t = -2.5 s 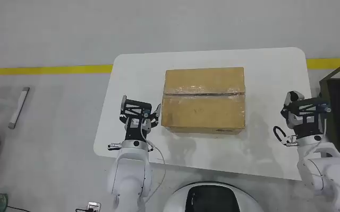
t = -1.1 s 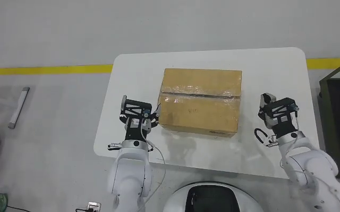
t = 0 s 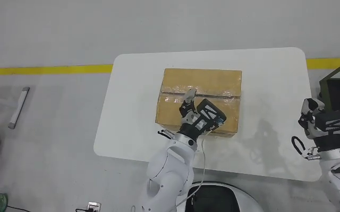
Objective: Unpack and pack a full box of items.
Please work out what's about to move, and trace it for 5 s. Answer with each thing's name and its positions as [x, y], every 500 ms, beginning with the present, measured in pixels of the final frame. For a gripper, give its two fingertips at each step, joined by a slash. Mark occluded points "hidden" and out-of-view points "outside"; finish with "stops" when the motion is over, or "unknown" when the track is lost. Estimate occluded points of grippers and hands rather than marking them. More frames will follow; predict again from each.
clear packing tape strip: [199, 95] [199, 95] [199, 95] [188, 88] [156, 80] [133, 86] [130, 89] [135, 91] [145, 95] [149, 97] [149, 97]
robot's left gripper: [188, 89]/[219, 114] [211, 85]/[235, 113] [213, 85]/[225, 100] [211, 85]/[211, 85] [140, 69]/[140, 69] [108, 72]/[108, 72] [82, 78]/[106, 81] [47, 89]/[94, 88] [47, 83]/[95, 84] [157, 66]/[193, 88] [198, 76]/[216, 104]
robot's right gripper: [304, 99]/[304, 99] [307, 98]/[307, 98] [304, 98]/[304, 97] [300, 97]/[301, 97] [290, 96]/[291, 95] [283, 97]/[284, 97] [267, 96]/[267, 96] [234, 111]/[234, 111] [239, 106]/[239, 106] [278, 97]/[279, 97] [285, 101]/[285, 101]

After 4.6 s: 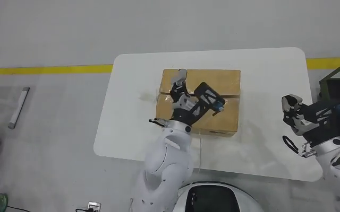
robot's left gripper: [177, 69]/[208, 95] [196, 75]/[213, 103] [195, 73]/[207, 96] [202, 91]/[202, 92] [198, 72]/[206, 87] [197, 33]/[209, 64] [199, 35]/[208, 65] [181, 49]/[204, 78] [153, 87]/[188, 107] [142, 88]/[180, 104] [142, 88]/[180, 104]
robot's right gripper: [281, 97]/[282, 97] [287, 101]/[287, 101] [288, 102]/[289, 102] [287, 102]/[288, 102] [289, 102]/[290, 102] [293, 105]/[294, 105] [286, 110]/[286, 109] [263, 126]/[265, 124] [258, 141]/[276, 112] [229, 138]/[244, 109] [222, 135]/[234, 111]

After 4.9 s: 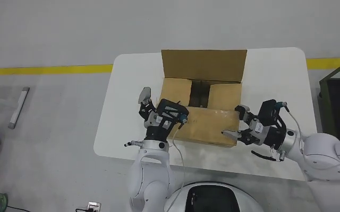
cardboard box: [200, 99] [202, 101] [203, 97] [203, 95] [203, 96] [204, 97] [204, 99] [203, 102] [201, 104] [199, 105] [197, 105]
small white spray bottle: [200, 119] [198, 122] [203, 117] [203, 115] [200, 116] [198, 116] [198, 116] [197, 116] [195, 116] stops
robot's left gripper: [142, 88]/[180, 104] [142, 87]/[181, 103] [149, 71]/[186, 91] [165, 77]/[191, 104] [173, 83]/[196, 114] [177, 95]/[200, 128] [166, 92]/[193, 122] [187, 94]/[204, 121] [178, 92]/[191, 113] [161, 88]/[169, 99] [114, 80]/[138, 101]
robot's right gripper: [222, 136]/[236, 109] [228, 127]/[228, 127] [240, 119]/[240, 119] [241, 121]/[242, 120] [250, 122]/[266, 98] [237, 127]/[248, 106] [233, 144]/[233, 144] [267, 107]/[267, 107] [258, 105]/[258, 105] [234, 115]/[234, 115] [231, 115]/[231, 115]

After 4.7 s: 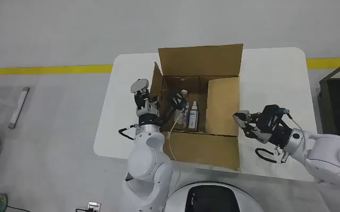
robot's left gripper: [137, 79]/[156, 98] [113, 85]/[136, 105] [108, 75]/[138, 93] [175, 78]/[209, 104] [197, 98]/[235, 118] [197, 106]/[232, 115] [199, 115]/[226, 113] [212, 112]/[239, 112] [248, 112]/[288, 135] [248, 116]/[286, 138] [206, 104]/[242, 119]
robot's right gripper: [232, 116]/[232, 116] [232, 115]/[232, 115] [251, 98]/[252, 98] [280, 101]/[280, 101] [271, 110]/[272, 109] [262, 113]/[263, 113] [245, 121]/[245, 121] [258, 110]/[267, 105] [307, 97]/[309, 97] [279, 107]/[285, 105] [266, 110]/[266, 110]

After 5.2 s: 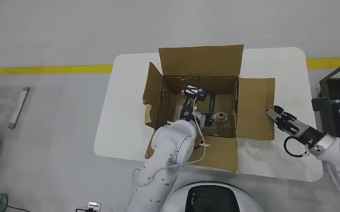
cardboard box: [202, 107] [202, 108] [212, 107] [216, 107] [215, 107] [215, 107] [215, 104] [214, 104] stops
clear plastic water bottle: [181, 111] [181, 111] hidden hidden hidden hidden [196, 102] [167, 83] [146, 81] [124, 98] [126, 111]
green-handled adjustable wrench: [211, 109] [211, 110] [219, 110] [222, 110] [222, 110] [222, 110] [221, 108] stops
round metal flange: [221, 117] [220, 117] [228, 118] [232, 118] [232, 117] [232, 117] [231, 115] stops
robot's left gripper: [186, 104]/[220, 116] [179, 104]/[211, 115] [182, 97]/[216, 109] [179, 104]/[207, 113] [178, 107]/[204, 115] [180, 109]/[200, 114] [184, 98]/[200, 102] [155, 84]/[174, 86] [135, 85]/[154, 84] [93, 100]/[113, 98] [120, 120]/[136, 120]
robot's right gripper: [266, 110]/[266, 110] [265, 112]/[266, 112] [282, 107]/[282, 107] [286, 106]/[286, 106] [284, 107]/[284, 107] [282, 107]/[282, 107] [283, 105]/[283, 105] [283, 104]/[283, 104] [283, 105]/[283, 105] [280, 104]/[280, 104] [279, 105]/[279, 105]

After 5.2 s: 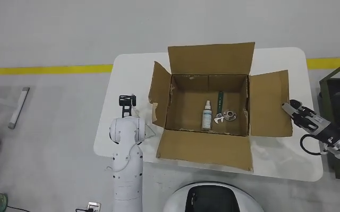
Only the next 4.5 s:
cardboard box: [211, 104] [219, 104] [220, 103] [220, 103] [220, 103] [220, 103] [220, 103] [219, 103] [217, 104] [216, 104]
clear packing tape strip: [146, 102] [151, 105] stops
clear plastic water bottle: [133, 115] [140, 117] stops
small white spray bottle: [207, 116] [213, 116] [214, 116] [214, 116] [214, 116] [214, 116] [214, 116] [213, 116] [212, 116] [210, 116]
robot's left gripper: [124, 122]/[139, 123] [129, 126]/[147, 127] [118, 118]/[149, 120] stops
robot's right gripper: [282, 104]/[282, 104] [291, 100]/[292, 100] [313, 90]/[336, 67] [239, 111]/[255, 95] [246, 102]/[247, 102] [231, 98]/[231, 98] [227, 101]/[227, 101] [211, 113]/[227, 108] [200, 118]/[229, 109] [200, 117]/[222, 109]

